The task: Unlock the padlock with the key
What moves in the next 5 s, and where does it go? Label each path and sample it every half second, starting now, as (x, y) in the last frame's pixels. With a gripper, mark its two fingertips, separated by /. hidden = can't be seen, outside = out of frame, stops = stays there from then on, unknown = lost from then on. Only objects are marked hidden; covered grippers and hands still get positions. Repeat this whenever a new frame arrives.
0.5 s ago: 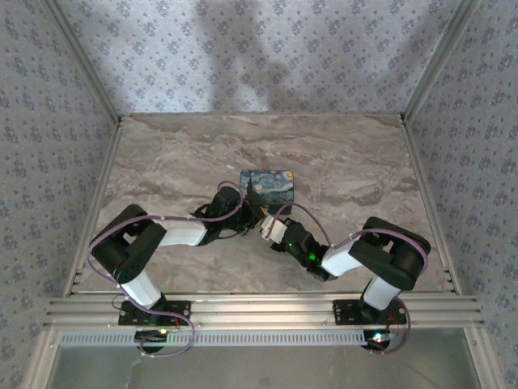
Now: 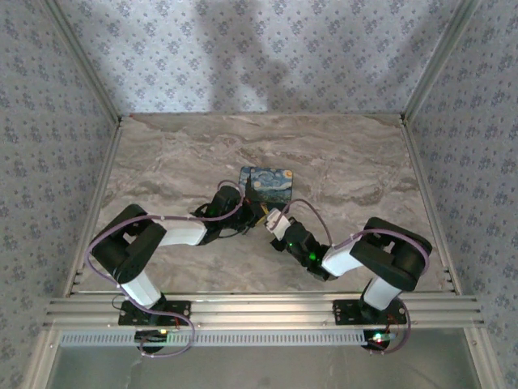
small blue padlock with key: hidden hidden hidden (272, 218) (273, 217) (273, 215) (274, 214) (274, 213) (273, 214) (274, 214) (283, 211)
robot's left gripper: (266, 214)/(266, 214) (251, 210)/(258, 203) (226, 198)/(237, 189) (237, 194)/(250, 186) (245, 197)/(254, 191) stops
robot's right gripper: (272, 220)/(272, 219) (277, 223)/(278, 223) (278, 226)/(280, 226) (281, 222)/(291, 219) (277, 207)/(287, 205) (276, 216)/(285, 213) (270, 211)/(278, 210) (270, 210)/(276, 209) (274, 211)/(277, 210) (278, 210)/(278, 210) (286, 204)/(286, 205)

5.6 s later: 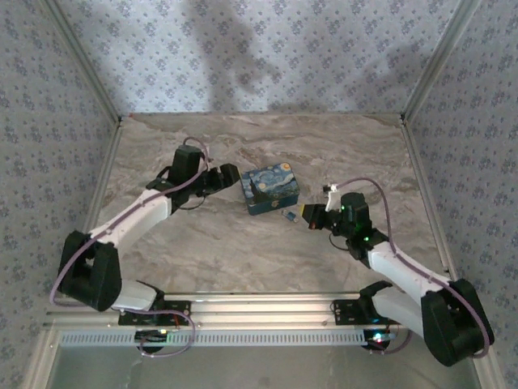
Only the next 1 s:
robot's left gripper: (222, 183)/(238, 175) (175, 193)/(201, 186) (138, 199)/(167, 191)
robot's right gripper: (301, 207)/(301, 207) (320, 213)/(339, 215) (358, 195)/(386, 202)

